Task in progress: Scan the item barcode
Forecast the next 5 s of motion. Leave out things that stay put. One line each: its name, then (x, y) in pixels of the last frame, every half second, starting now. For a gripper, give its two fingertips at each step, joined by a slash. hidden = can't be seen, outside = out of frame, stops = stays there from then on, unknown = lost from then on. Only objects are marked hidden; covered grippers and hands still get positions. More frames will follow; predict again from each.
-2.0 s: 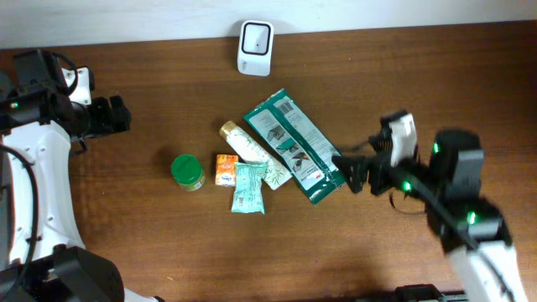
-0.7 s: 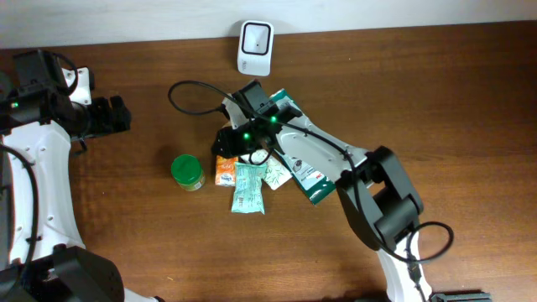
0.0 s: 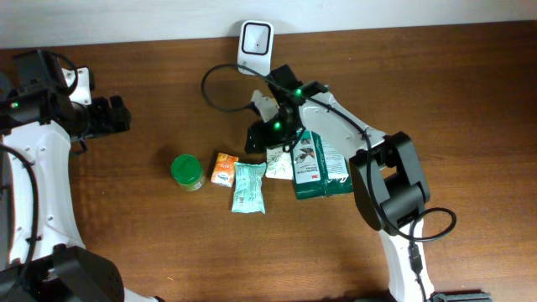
small teal wipes packet: (248, 188) (245, 196) (230, 201) (245, 159) (261, 116) (278, 83) (272, 72) (255, 18) (263, 16) hidden (409, 97)
robot's right gripper: (247, 151)/(261, 147) (243, 186)/(259, 176) (233, 193)/(245, 191) (249, 179)/(249, 179) (285, 114)/(286, 114) (296, 85)/(296, 85) (280, 47)/(281, 47) (255, 5)/(256, 5) (263, 10)/(263, 10) (313, 5)/(313, 5) (442, 115)/(443, 115)

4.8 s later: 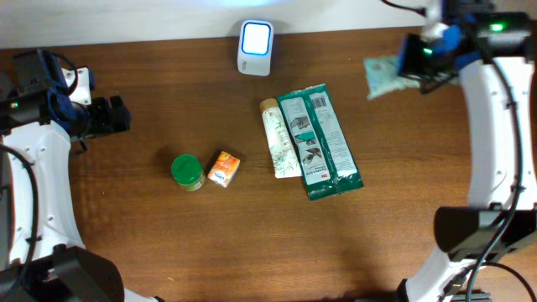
small teal wipes packet: (391, 75) (436, 131) (450, 145) stops
white tube with gold cap: (281, 139) (281, 139) (281, 139) (281, 139) (281, 139) (282, 137) (275, 138) (260, 144) (267, 143) (267, 143) (272, 118)
robot's right gripper: (408, 71)/(408, 71) (461, 143)/(461, 143) (462, 134)/(475, 144) (300, 119)/(320, 113) (265, 169)/(286, 149) (279, 173)/(297, 154) (276, 165)/(276, 165) (267, 173)/(287, 172) (274, 133)/(294, 128) (259, 149)/(271, 145) (272, 131)/(272, 131)

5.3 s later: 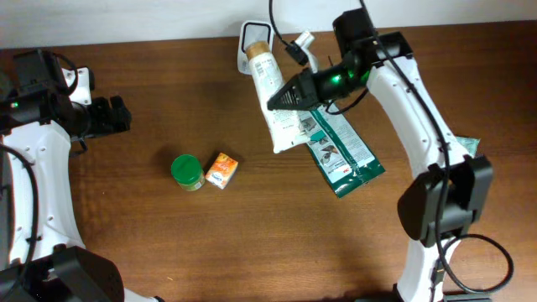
small teal wipes packet: (451, 146) (451, 146) (451, 146) (451, 146) (451, 146) (455, 147) (468, 151) stops
white tube with gold cap: (275, 98) (265, 35) (274, 33) (278, 36) (304, 40) (414, 106) (427, 154) (435, 158) stops
large flat green package: (330, 139) (330, 139) (330, 139) (330, 139) (330, 139) (330, 139) (330, 139) (327, 140) (315, 144) (289, 144) (289, 144)
robot's left gripper: (77, 128)/(123, 116) (77, 128)/(123, 117) (77, 129)/(123, 117) (77, 129)/(123, 117) (77, 129)/(123, 117) (77, 128)/(123, 117) (77, 129)/(123, 117) (77, 129)/(123, 117) (101, 121)/(142, 110) (196, 96)/(218, 97) (272, 144)/(272, 144)
robot's right gripper: (271, 105)/(271, 105) (260, 34)/(261, 33) (280, 37)/(280, 37) (283, 40)/(283, 39) (294, 30)/(295, 30) (403, 121)/(404, 121) (410, 153)/(430, 158) (350, 119)/(364, 120) (323, 141)/(336, 141) (323, 118)/(336, 121) (324, 139)/(329, 141)

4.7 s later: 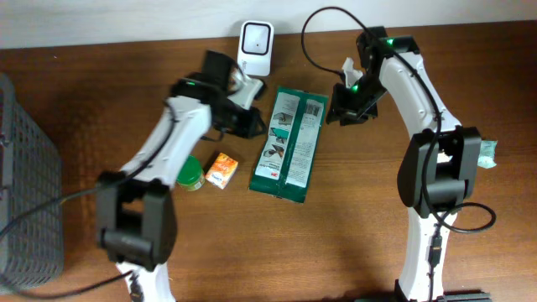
large flat green package: (289, 144) (289, 144) (288, 148) (280, 148) (271, 143) (279, 147) (279, 147) (279, 147) (288, 139) (290, 122) (278, 101)
robot's left gripper: (256, 124)/(260, 125) (270, 150)/(270, 150) (271, 165)/(271, 165) (277, 166)/(277, 166) (251, 135)/(251, 135) (249, 152)/(249, 152) (254, 135)/(254, 135) (263, 145)/(263, 145) (263, 146)/(263, 146) (203, 94)/(203, 94) (107, 96)/(147, 83)
robot's right gripper: (328, 119)/(338, 122) (319, 144)/(323, 146) (308, 137)/(313, 139) (302, 156)/(307, 159) (300, 156)/(306, 160) (300, 155)/(306, 160) (300, 155)/(306, 160) (299, 155)/(305, 160) (283, 152)/(283, 152) (303, 129)/(303, 129) (265, 141)/(266, 141)

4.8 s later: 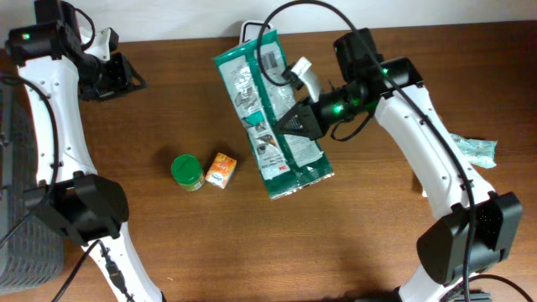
large flat green package: (274, 115) (283, 81) (293, 46) (298, 39) (367, 72) (406, 126) (399, 148) (394, 149) (389, 150) stops
small orange tissue pack: (222, 170) (222, 170) (222, 170) (222, 170) (222, 170) (222, 170) (221, 171) (220, 172) (219, 173) (230, 170) (245, 165)
robot's left gripper: (127, 90)/(141, 85) (105, 97)/(145, 84) stops
robot's right gripper: (276, 129)/(276, 129) (279, 51)/(279, 51) (303, 44)/(303, 44) (302, 47)/(302, 47) (367, 77)/(367, 77) (417, 144)/(437, 147) (349, 82)/(377, 84) (240, 136)/(256, 135) (222, 163)/(233, 162) (258, 145)/(260, 143) (264, 149)/(272, 149)

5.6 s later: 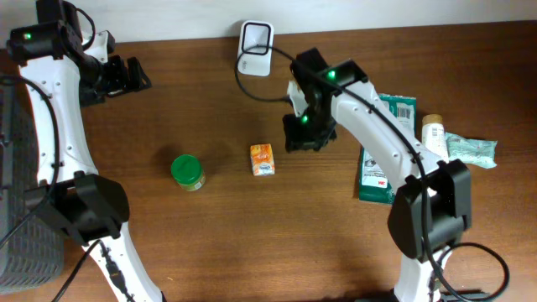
small orange tissue pack: (262, 159) (262, 159) (262, 160) (260, 161) (260, 168) (260, 170) (262, 148) (268, 108) (280, 3) hidden hidden
robot's right gripper: (287, 148)/(298, 147) (269, 163)/(282, 167) (264, 169)/(271, 171) (270, 165)/(270, 165) (268, 168)/(283, 166) (267, 171)/(268, 171) (254, 141)/(254, 141) (278, 115)/(278, 115) (295, 17)/(295, 16) (265, 31)/(265, 31) (261, 35)/(261, 35)

